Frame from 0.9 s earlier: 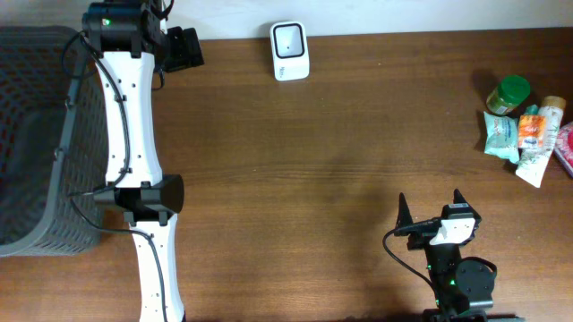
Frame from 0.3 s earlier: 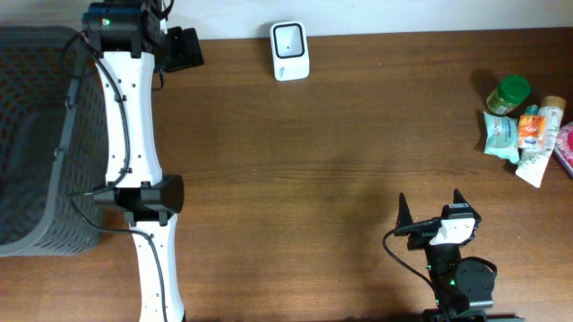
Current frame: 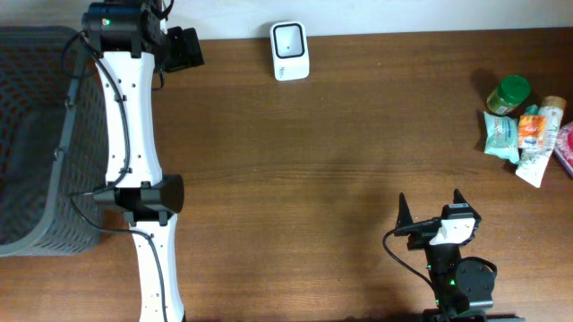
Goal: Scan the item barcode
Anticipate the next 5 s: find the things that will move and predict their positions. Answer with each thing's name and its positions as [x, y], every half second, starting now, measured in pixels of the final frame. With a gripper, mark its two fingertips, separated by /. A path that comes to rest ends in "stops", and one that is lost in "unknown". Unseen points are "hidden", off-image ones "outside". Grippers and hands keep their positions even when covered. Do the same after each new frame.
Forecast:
robot's left gripper: [150, 70]/[196, 58] [150, 70]/[195, 58] [193, 73]/[237, 68] [204, 136]/[247, 143] [195, 146]/[240, 154] [168, 190]/[215, 198] [162, 201]/[210, 207] [151, 197]/[201, 201] [153, 203]/[201, 205] [134, 208]/[183, 201] [138, 207]/[187, 202]

